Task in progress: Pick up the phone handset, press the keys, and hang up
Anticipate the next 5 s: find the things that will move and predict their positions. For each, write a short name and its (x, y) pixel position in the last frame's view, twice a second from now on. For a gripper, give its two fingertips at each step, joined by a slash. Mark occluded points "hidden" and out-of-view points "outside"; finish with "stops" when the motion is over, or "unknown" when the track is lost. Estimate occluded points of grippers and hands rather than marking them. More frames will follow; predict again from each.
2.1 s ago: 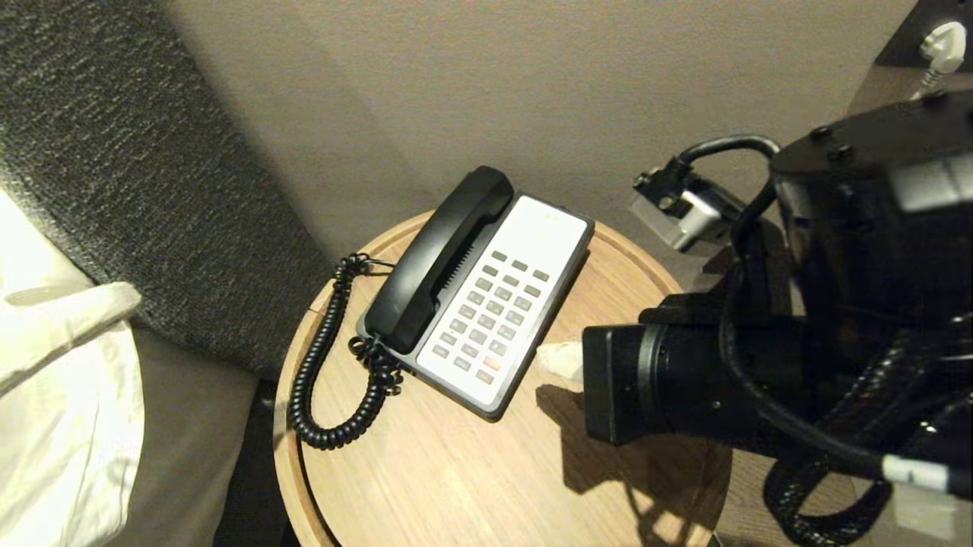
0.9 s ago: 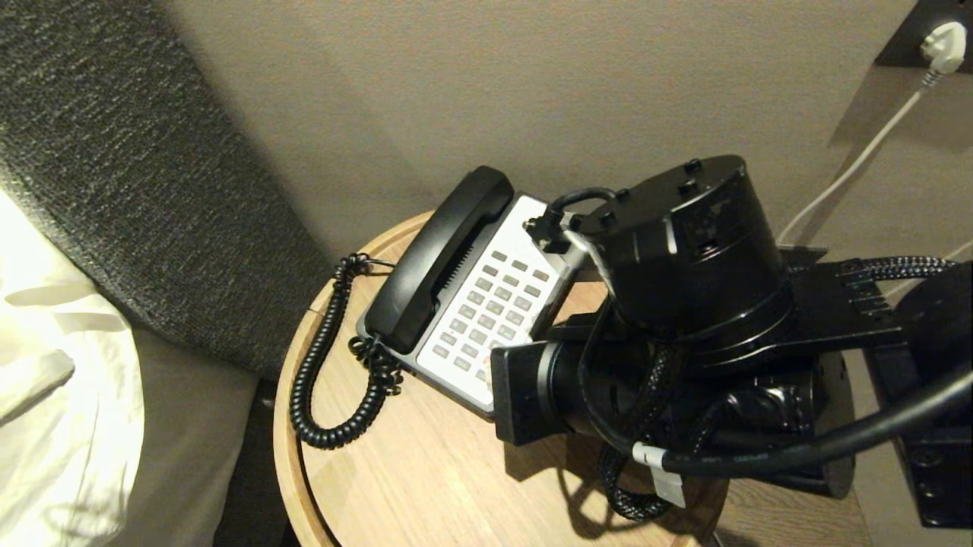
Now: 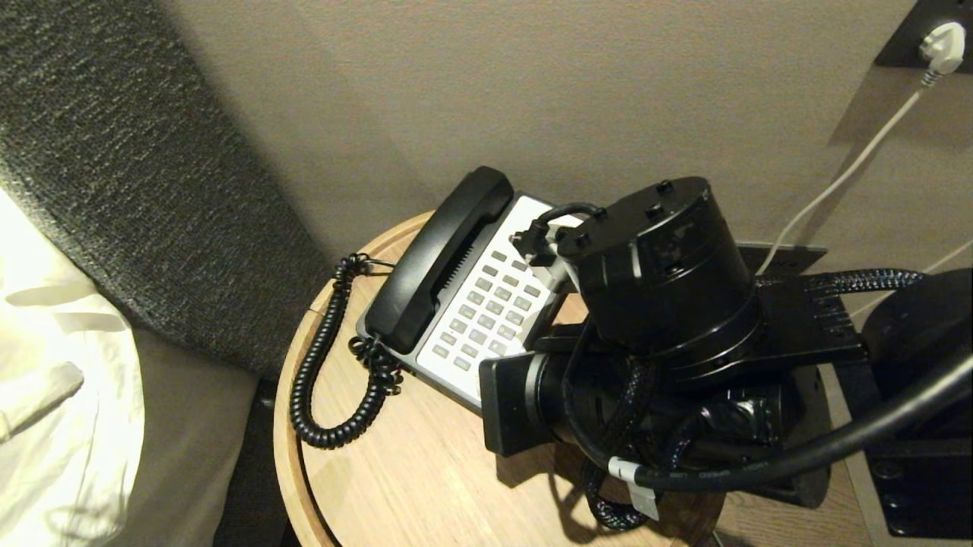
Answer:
robot's left gripper: (51, 367)/(49, 367) (62, 379)/(61, 379) (26, 388)/(27, 386) outside outside outside stops
robot's right gripper: (484, 384)/(486, 384) (490, 370)/(493, 370) (511, 358)/(514, 358) (525, 337)/(527, 337) (561, 315)/(563, 315) (612, 330)/(615, 330) (727, 341)/(729, 340) outside outside outside outside

